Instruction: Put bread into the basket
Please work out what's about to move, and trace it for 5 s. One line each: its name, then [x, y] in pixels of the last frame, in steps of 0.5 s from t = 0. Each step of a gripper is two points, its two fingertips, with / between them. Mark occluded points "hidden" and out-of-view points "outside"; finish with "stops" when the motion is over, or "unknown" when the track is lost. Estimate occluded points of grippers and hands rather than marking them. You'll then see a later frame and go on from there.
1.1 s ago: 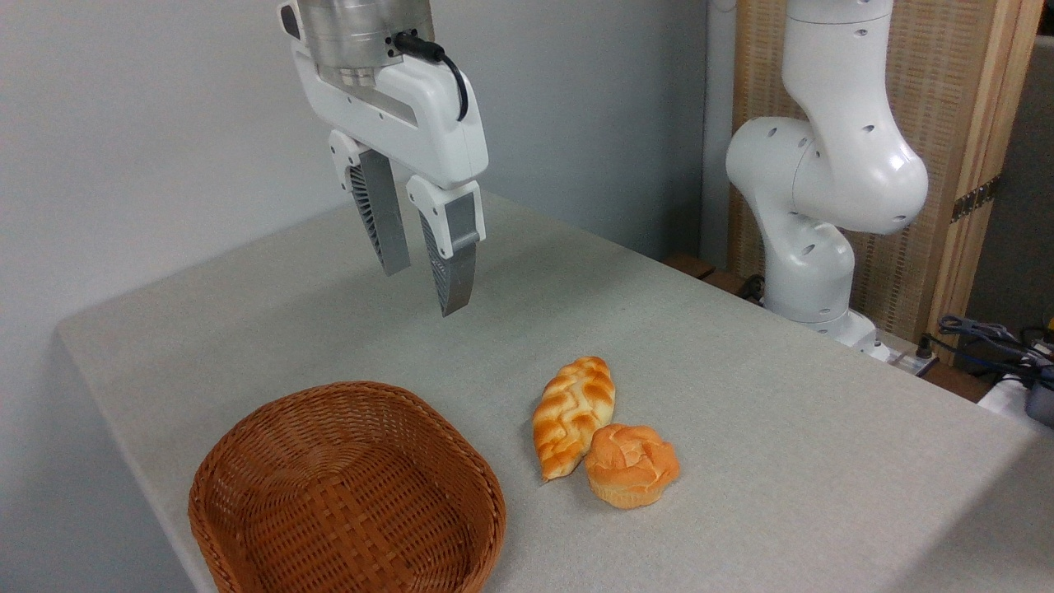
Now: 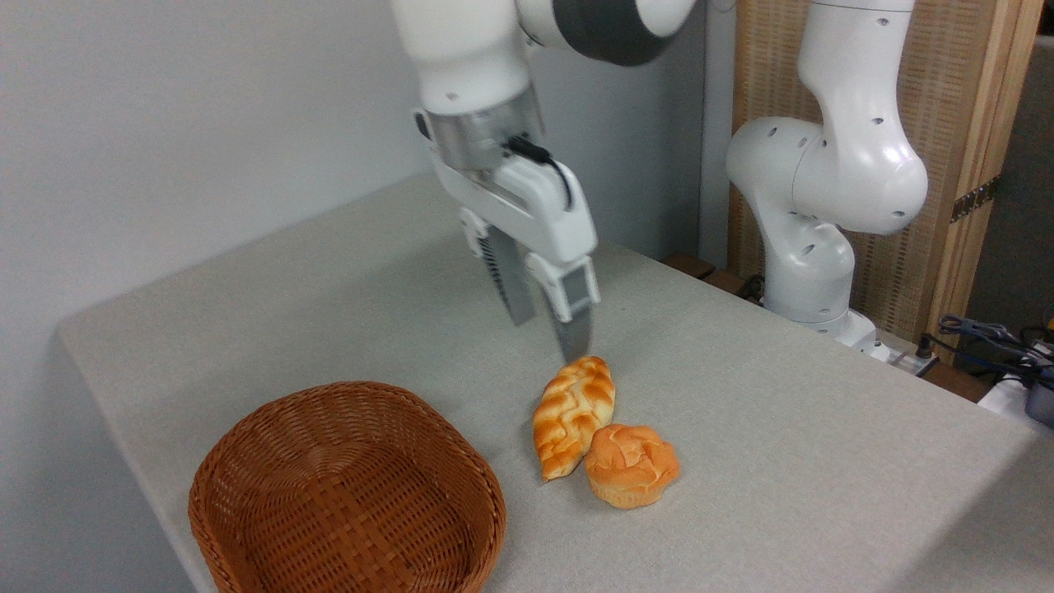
braided bread loaf: [573, 415] [573, 415] [574, 414] [575, 413] [575, 415] [523, 351] [393, 388] [324, 437] [312, 467] stops
robot gripper: [524, 323]/[576, 359] [542, 361]/[612, 381] [541, 383]/[613, 403] [547, 395]/[611, 414] [552, 392]/[600, 408] [514, 324]/[553, 344] [402, 366]/[428, 387] [340, 408]/[356, 432] [325, 414]/[341, 445] [337, 353]/[378, 397] [407, 292]/[466, 329]

